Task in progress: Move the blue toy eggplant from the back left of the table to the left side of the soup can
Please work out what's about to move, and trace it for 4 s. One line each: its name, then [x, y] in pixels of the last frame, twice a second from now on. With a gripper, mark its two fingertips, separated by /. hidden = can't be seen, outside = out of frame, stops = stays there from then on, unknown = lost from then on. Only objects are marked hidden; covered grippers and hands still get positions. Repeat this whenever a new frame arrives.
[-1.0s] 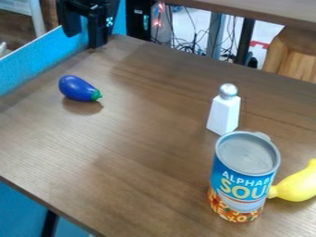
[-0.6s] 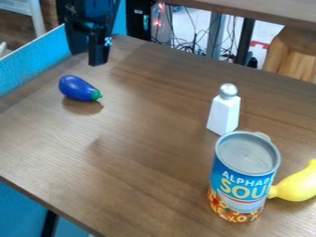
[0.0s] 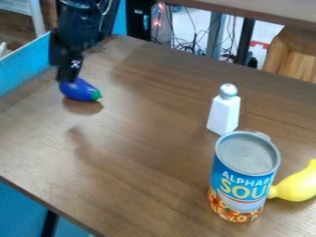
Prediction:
blue toy eggplant: [79, 89] [79, 89] [80, 92] [79, 90] [80, 92] [92, 74] [124, 112] [131, 138] [138, 163]
black robot gripper: [66, 81]/[56, 64] [63, 78]/[63, 62] [68, 90]/[70, 74] [76, 101]/[72, 83] [88, 105]/[70, 91] [110, 88]/[83, 75] [141, 127]/[112, 112] [147, 152]/[118, 136] [153, 178]/[123, 160]

